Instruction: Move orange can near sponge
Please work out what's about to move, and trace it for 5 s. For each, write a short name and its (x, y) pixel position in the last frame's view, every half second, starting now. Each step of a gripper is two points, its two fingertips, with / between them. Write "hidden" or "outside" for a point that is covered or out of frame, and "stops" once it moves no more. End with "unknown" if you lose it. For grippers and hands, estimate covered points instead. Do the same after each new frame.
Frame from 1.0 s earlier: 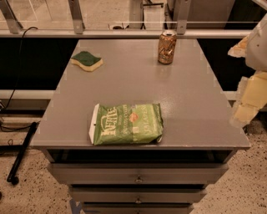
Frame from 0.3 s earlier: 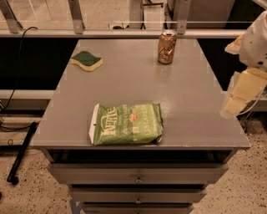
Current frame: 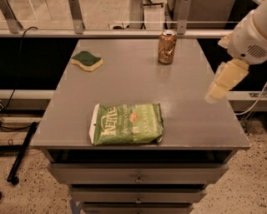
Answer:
orange soda can: (167, 47) (167, 47) (167, 47) (167, 47) (167, 47) (167, 47) (167, 47) (167, 47) (165, 48) (162, 45) (158, 47)
robot gripper with yellow fingers: (209, 100)/(219, 43) (190, 82)/(208, 34) (179, 72)/(201, 26) (173, 69)/(197, 28) (167, 65)/(190, 31) (162, 60)/(181, 33) (157, 55)/(173, 36) (157, 50)/(166, 39) (157, 46)/(163, 38) (154, 45)/(160, 36) (150, 46)/(156, 37)

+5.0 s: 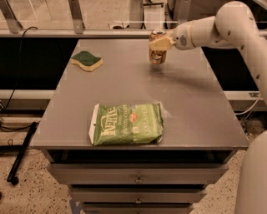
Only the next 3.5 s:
orange soda can: (158, 47) (137, 47) (115, 48) (105, 52) (101, 56) stops
robot gripper with yellow fingers: (150, 46)/(156, 37) (130, 48)/(136, 38) (107, 48)/(113, 39) (97, 53)/(104, 43) (93, 57)/(99, 47) (93, 59)/(102, 44) (96, 64)/(111, 35) (118, 52)/(137, 20)

